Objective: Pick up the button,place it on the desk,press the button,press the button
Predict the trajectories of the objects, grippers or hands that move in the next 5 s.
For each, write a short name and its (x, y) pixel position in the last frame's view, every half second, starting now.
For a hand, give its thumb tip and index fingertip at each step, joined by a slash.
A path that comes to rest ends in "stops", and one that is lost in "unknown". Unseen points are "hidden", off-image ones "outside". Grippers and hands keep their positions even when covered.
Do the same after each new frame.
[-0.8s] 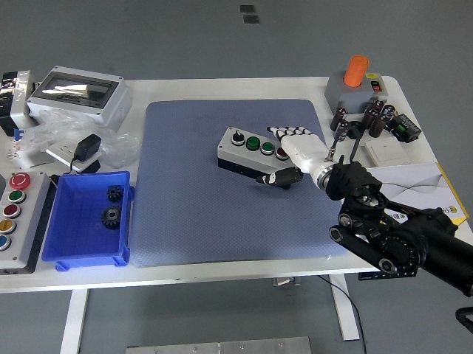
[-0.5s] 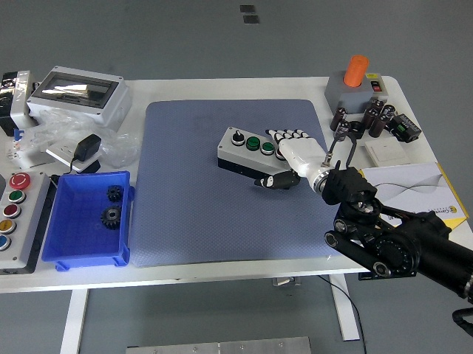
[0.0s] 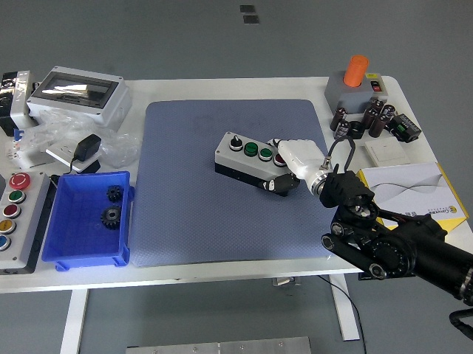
grey push-button control box: (255, 164) (240, 156) (226, 188) stops
white five-fingered robot hand: (259, 185)/(268, 142) (248, 180)/(253, 135) (239, 209)/(233, 164) (242, 209)/(235, 165) (244, 208)/(234, 160) (238, 200)/(231, 144) (251, 187)/(238, 122) (265, 181)/(243, 151) (261, 189)/(237, 168) (258, 194)/(234, 177) (262, 165)/(238, 144)

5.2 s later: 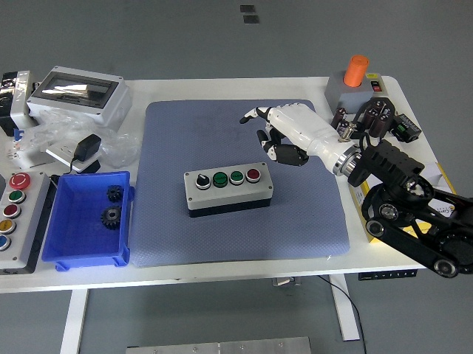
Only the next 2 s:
white five-fingered robot hand: (265, 145)/(240, 122) (247, 171)/(236, 112) (245, 194)/(233, 130) (250, 204)/(234, 143) (253, 211)/(234, 152)

